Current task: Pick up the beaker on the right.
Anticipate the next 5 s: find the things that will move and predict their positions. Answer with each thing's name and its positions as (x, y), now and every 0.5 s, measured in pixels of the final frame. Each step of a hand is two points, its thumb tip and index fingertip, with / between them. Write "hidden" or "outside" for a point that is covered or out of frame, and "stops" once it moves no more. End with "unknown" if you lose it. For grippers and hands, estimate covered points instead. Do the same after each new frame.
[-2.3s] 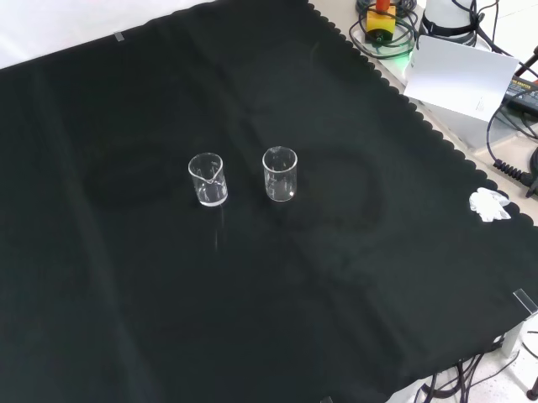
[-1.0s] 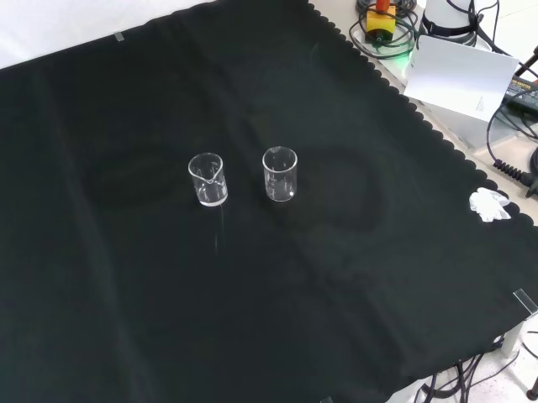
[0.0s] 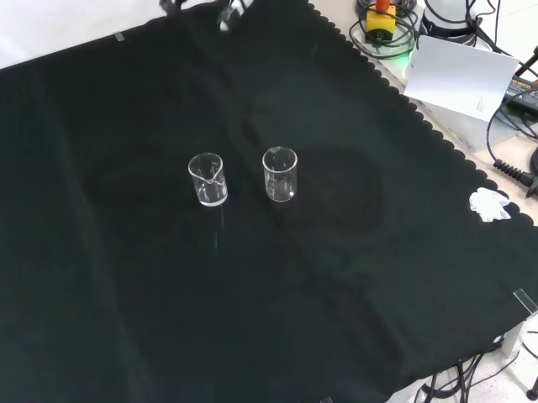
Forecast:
white five-fingered robot hand: (224, 29)/(171, 12) (212, 57)/(154, 43) (209, 103)/(152, 96) (208, 126)/(151, 125) (219, 136)/(161, 141) (226, 147)/(169, 155) (232, 158)/(176, 168) (239, 169)/(182, 181) stops

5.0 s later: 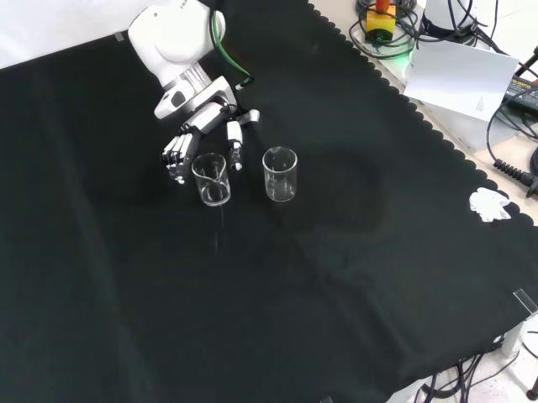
clear glass beaker: (211, 180) (211, 179) (210, 179) (211, 179) (212, 180) (214, 180) (216, 181) (216, 181) (217, 181) (218, 176) (215, 161)
white five-fingered robot hand: (237, 168)/(181, 181) (233, 164)/(177, 178) (229, 160)/(174, 176) (235, 165)/(180, 181) (239, 170)/(186, 186) (239, 174)/(191, 188) (239, 177)/(194, 190) (240, 178)/(196, 192) (241, 179)/(198, 194) (242, 175)/(197, 188) (239, 162)/(191, 172)

